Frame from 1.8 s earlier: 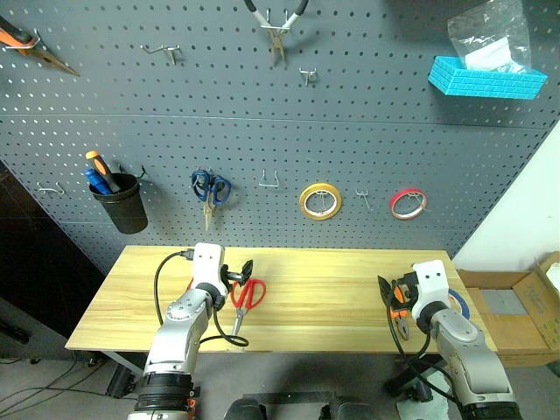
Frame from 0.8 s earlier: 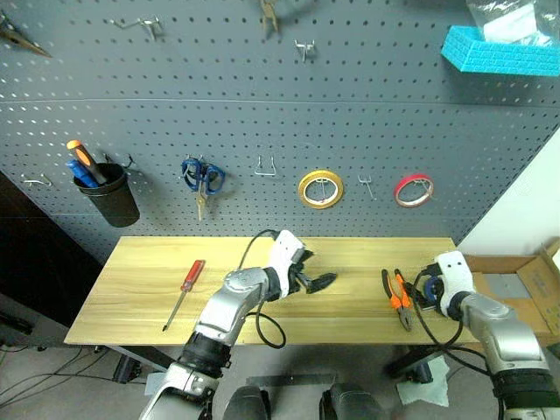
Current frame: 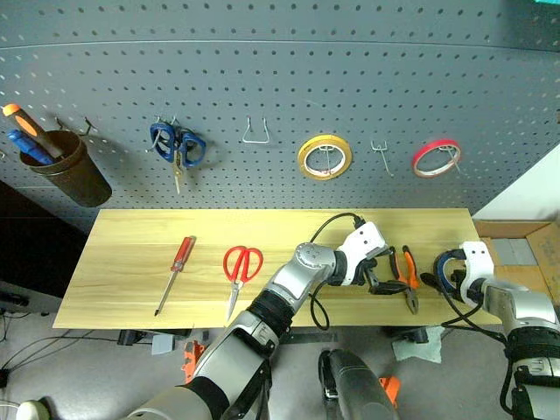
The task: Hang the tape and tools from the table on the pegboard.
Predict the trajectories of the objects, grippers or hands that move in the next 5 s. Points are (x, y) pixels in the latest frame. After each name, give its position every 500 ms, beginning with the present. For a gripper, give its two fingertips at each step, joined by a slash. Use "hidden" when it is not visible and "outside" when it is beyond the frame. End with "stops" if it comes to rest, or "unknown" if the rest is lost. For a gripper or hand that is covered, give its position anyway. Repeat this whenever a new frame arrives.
blue tape roll: (460, 270) (457, 270) (453, 270) (435, 258) (400, 218) (381, 195) (373, 198) (367, 211) (362, 196) (367, 190) (371, 184)
orange and black pliers: (406, 278) (405, 278) (405, 277) (401, 282) (398, 291) (397, 294) (397, 295) (396, 295) (395, 295) (399, 291) (403, 287)
red-handled scissors: (240, 276) (239, 276) (238, 276) hidden (242, 296) (242, 297) (243, 297) (243, 297) (243, 297) (243, 290) (243, 283)
red-handled screwdriver: (176, 274) (174, 275) (173, 275) (175, 280) (179, 287) (181, 291) (182, 292) (182, 292) (182, 292) (182, 287) (183, 281)
left gripper: (393, 250)/(409, 286) (386, 246)/(404, 280) (380, 242)/(400, 274) (353, 238)/(378, 266) (316, 230)/(344, 250) (305, 222)/(333, 240) (309, 217)/(337, 236) (311, 218)/(339, 235) (311, 218)/(339, 235) (315, 246)/(342, 269) (320, 275)/(345, 304)
right gripper: (420, 276)/(450, 254) (424, 281)/(446, 264) (429, 285)/(443, 275) (413, 279)/(422, 271) (382, 245)/(388, 234) (367, 223)/(372, 212) (364, 226)/(368, 215) (358, 240)/(363, 228) (357, 243)/(370, 207) (371, 254)/(389, 227) (386, 265)/(409, 246)

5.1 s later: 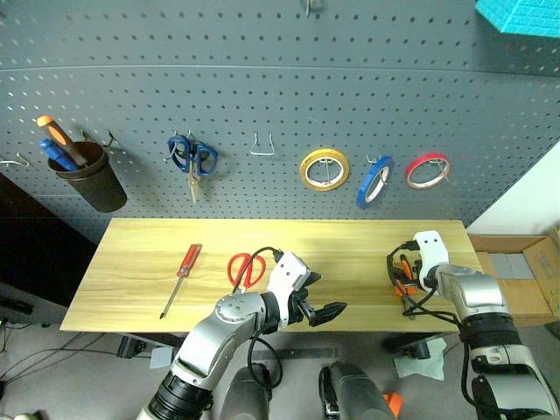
blue tape roll: (374, 182) (376, 177) (381, 174) (375, 184) hidden hidden (390, 202) (394, 196) (399, 191) (399, 188) (393, 184)
orange and black pliers: (404, 286) (406, 283) (408, 282) (371, 266) (332, 201) (294, 136) (284, 123) (284, 116) (286, 115) (285, 124) (282, 126)
red-handled scissors: (243, 282) (242, 278) (242, 275) (243, 283) (249, 287) (255, 292) (258, 292) (258, 286) (259, 280) (257, 278) (254, 277)
red-handled screwdriver: (182, 279) (180, 275) (178, 271) (183, 279) (190, 281) (198, 282) (201, 281) (200, 275) (200, 270) (197, 268) (193, 268)
left gripper: (322, 276)/(347, 304) (320, 276)/(347, 304) (319, 276)/(347, 304) (295, 254)/(324, 274) (253, 227)/(286, 242) (211, 200)/(247, 210) (219, 179)/(255, 189) (226, 174)/(262, 186) (231, 178)/(265, 192) (230, 205)/(265, 217) (227, 247)/(264, 257)
right gripper: (389, 269)/(415, 252) (394, 270)/(416, 260) (401, 271)/(417, 268) (354, 262)/(376, 244) (315, 196)/(339, 177) (276, 131)/(302, 110) (266, 118)/(294, 97) (265, 112)/(294, 91) (267, 112)/(295, 91) (277, 171)/(302, 143) (290, 254)/(307, 215)

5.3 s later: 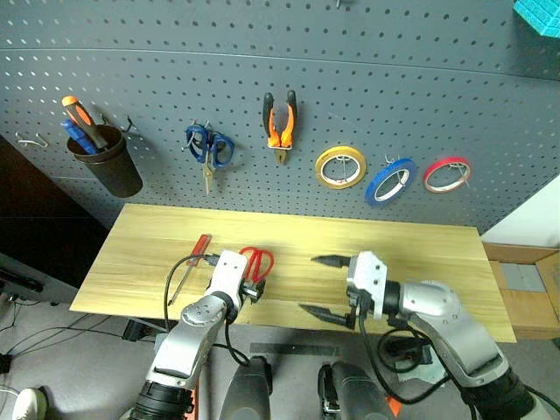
blue tape roll: (390, 182) (387, 180) (383, 178) (383, 177) (383, 185) (378, 198) (374, 203) hidden hidden hidden hidden
orange and black pliers: (280, 127) (274, 125) (269, 123) (269, 123) (274, 132) (277, 151) (277, 160) (279, 163) stops
red-handled scissors: (252, 276) (248, 276) (243, 277) (238, 263) (235, 232) (222, 204) (211, 186) (215, 192) stops
red-handled screwdriver: (191, 268) (186, 269) (183, 270) (183, 270) (185, 274) (187, 282) hidden hidden hidden hidden hidden
left gripper: (226, 272)/(264, 281) (230, 280)/(259, 287) (233, 282)/(249, 287) (234, 271)/(242, 273) (231, 245)/(241, 246) (218, 220)/(231, 223) (208, 201)/(222, 207) (215, 208)/(228, 211) (220, 213)/(238, 214) (211, 210)/(246, 212) (201, 217)/(247, 219)
right gripper: (298, 304)/(311, 259) (302, 327)/(309, 277) (301, 328)/(306, 277) (300, 298)/(312, 252) (298, 242)/(322, 201) (291, 203)/(321, 163) (288, 202)/(319, 162) (284, 205)/(315, 166) (285, 203)/(316, 165) (285, 204)/(316, 165) (287, 208)/(317, 169)

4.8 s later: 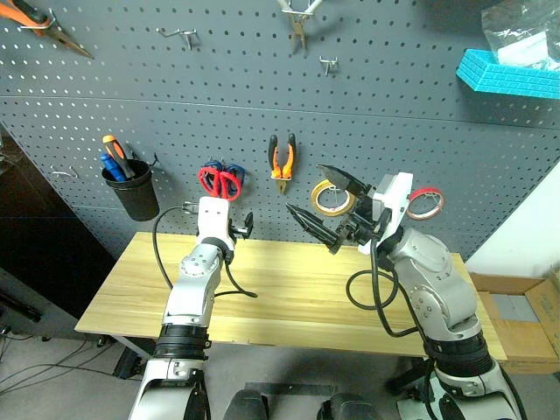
blue tape roll: hidden (375, 208) (378, 209) (380, 206) (385, 192) (391, 180) (396, 171) (394, 171) (386, 185) (379, 202) (390, 208)
orange and black pliers: (282, 164) (280, 164) (283, 165) (283, 161) (280, 141) (278, 123) (276, 108) (272, 108) (275, 127) (281, 154) (296, 159)
red-handled scissors: (219, 192) (217, 192) (217, 192) (217, 189) (206, 175) (198, 162) (193, 151) (187, 150) (193, 162) (213, 183) (229, 184)
red-handled screwdriver: hidden hidden hidden (197, 288) (191, 277) (187, 268) (183, 261) (179, 260) (178, 254) (144, 219) (129, 152)
left gripper: (206, 210)/(251, 212) (194, 228)/(242, 229) (184, 249)/(234, 250) (161, 254)/(211, 257) (157, 256)/(207, 262) (160, 248)/(208, 254) (166, 241)/(207, 248) (180, 241)/(194, 244) (182, 239)/(193, 240) (144, 208)/(156, 210) (127, 141)/(139, 142)
right gripper: (285, 204)/(316, 165) (291, 215)/(318, 175) (291, 248)/(313, 206) (287, 255)/(309, 211) (291, 271)/(309, 227) (295, 282)/(310, 240) (298, 291)/(312, 250) (293, 285)/(306, 242) (289, 260)/(308, 221) (286, 228)/(311, 191) (275, 207)/(304, 171)

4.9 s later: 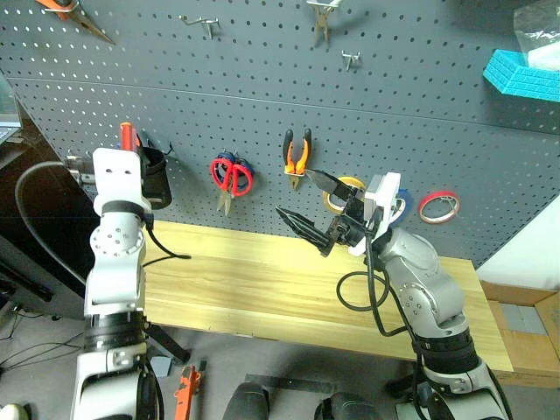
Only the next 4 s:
blue tape roll: (390, 208) (387, 209) (386, 207) (386, 205) (387, 200) (391, 191) stops
orange and black pliers: (297, 158) (294, 159) (293, 157) (291, 156) (290, 150) (287, 137) (281, 136) (283, 136) (285, 139)
red-handled scissors: (229, 184) (227, 185) (225, 183) (223, 182) (222, 177) (215, 168) (207, 167) (209, 166) (216, 168)
red-handled screwdriver: (130, 165) (122, 103) (115, 98) (108, 93) (107, 90) (115, 107) (116, 142) (123, 142) (126, 143)
left gripper: (130, 153)/(141, 154) (118, 93)/(130, 93) (110, 87)/(122, 87) (103, 80)/(114, 80) (101, 77)/(113, 77) (109, 94)/(120, 94) (107, 129)/(122, 129) (82, 125)/(133, 127) (173, 116)/(222, 123)
right gripper: (276, 207)/(304, 171) (274, 211)/(303, 174) (274, 210)/(302, 174) (273, 209)/(301, 173) (276, 212)/(305, 177) (281, 214)/(311, 179) (284, 213)/(312, 178) (284, 212)/(313, 178) (315, 214)/(349, 183)

